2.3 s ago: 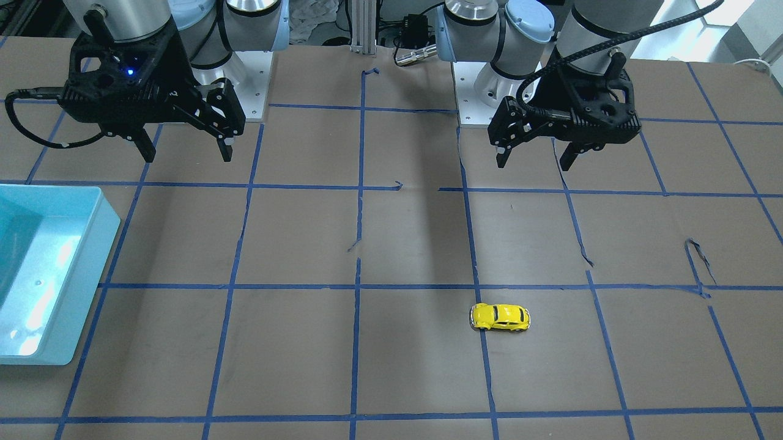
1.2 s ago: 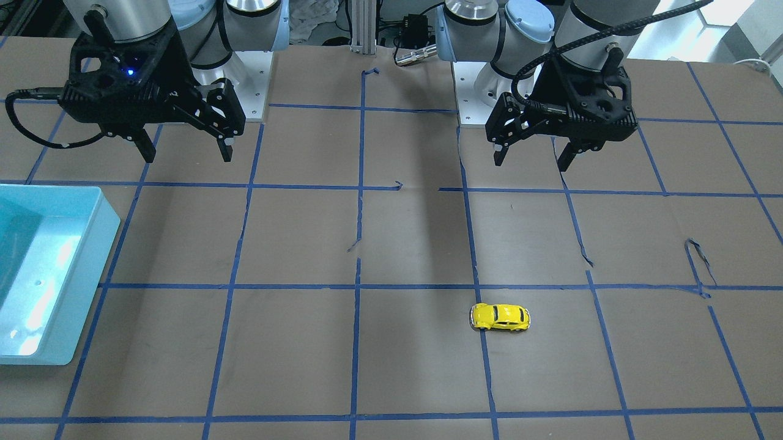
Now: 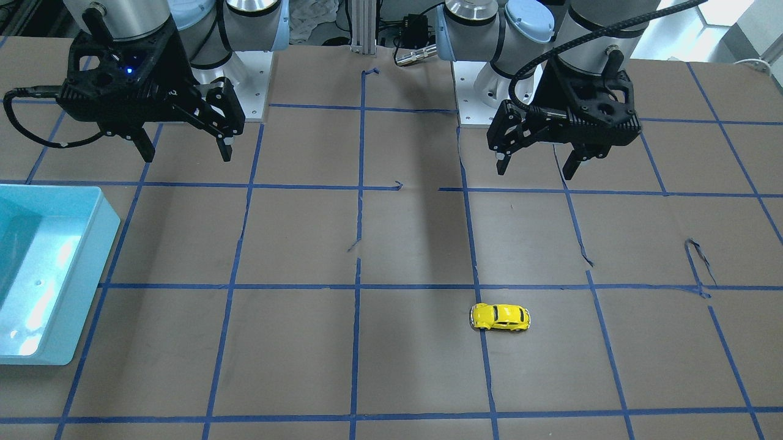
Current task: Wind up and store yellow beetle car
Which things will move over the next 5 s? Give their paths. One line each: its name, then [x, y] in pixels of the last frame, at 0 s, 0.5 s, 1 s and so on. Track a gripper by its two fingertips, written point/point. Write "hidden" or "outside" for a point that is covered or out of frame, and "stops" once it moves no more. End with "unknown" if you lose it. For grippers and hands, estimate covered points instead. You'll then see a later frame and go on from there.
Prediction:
robot's left gripper: [562, 177]/[502, 172] [563, 178]/[502, 173] [567, 160]/[507, 157] [572, 164]/[512, 159] [556, 195]/[502, 176] [539, 251]/[503, 213] [520, 309]/[504, 264] [512, 339]/[505, 294] [509, 343]/[503, 299] [507, 337]/[500, 297] [505, 332]/[499, 295]

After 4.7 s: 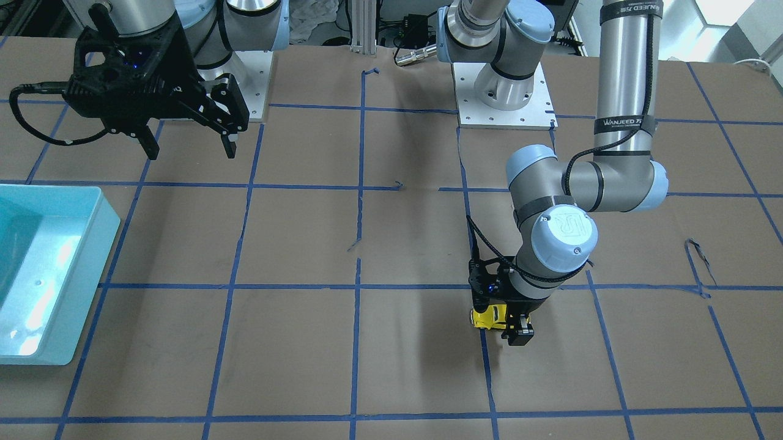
yellow toy beetle car: [500, 317] [503, 318] [505, 319] [532, 318] [565, 318] [585, 316] [593, 316] [566, 315] [492, 311] [386, 306] [340, 303]
robot's left gripper: [506, 335]/[499, 295] [505, 330]/[500, 297] [506, 326]/[503, 307] [539, 328]/[535, 309] [571, 325]/[565, 307] [589, 322]/[584, 304] [604, 325]/[599, 305] [616, 335]/[604, 297] [617, 333]/[604, 294] [611, 332]/[598, 293] [582, 315]/[566, 276]

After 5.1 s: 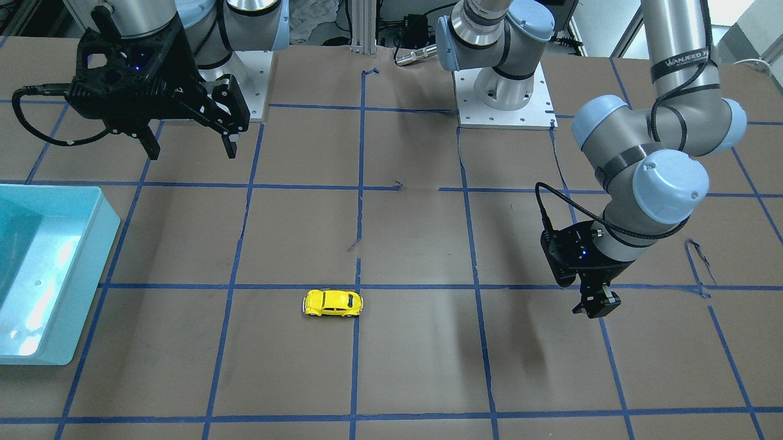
yellow toy beetle car: [333, 303] [333, 303] [333, 303] [333, 303] [333, 303] [329, 302] [324, 301] [277, 298] [162, 288] [31, 267] [31, 269]
robot's left gripper: [576, 310]/[559, 270] [565, 269]/[535, 233] [569, 236]/[524, 211] [553, 211]/[500, 199] [557, 189]/[498, 186] [567, 182]/[509, 182] [554, 173]/[496, 171] stops
robot's right gripper: [230, 153]/[160, 155] [250, 174]/[185, 181] [276, 223]/[222, 250] [312, 261]/[284, 306] [329, 277]/[323, 322] [337, 280]/[336, 323] [341, 287]/[341, 309] [308, 286]/[306, 310] [173, 276]/[162, 302] [38, 258]/[24, 284] [36, 259]/[27, 282]

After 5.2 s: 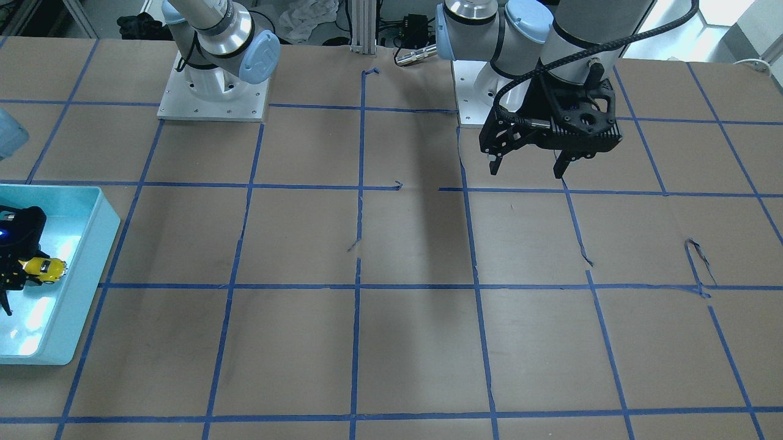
robot's right gripper: [45, 261]/[38, 284] [46, 258]/[38, 287] [26, 235]/[2, 280] [59, 191]/[23, 240] [160, 145]/[109, 188] [237, 133]/[175, 159] [233, 131]/[165, 140] [227, 125]/[160, 126] stops

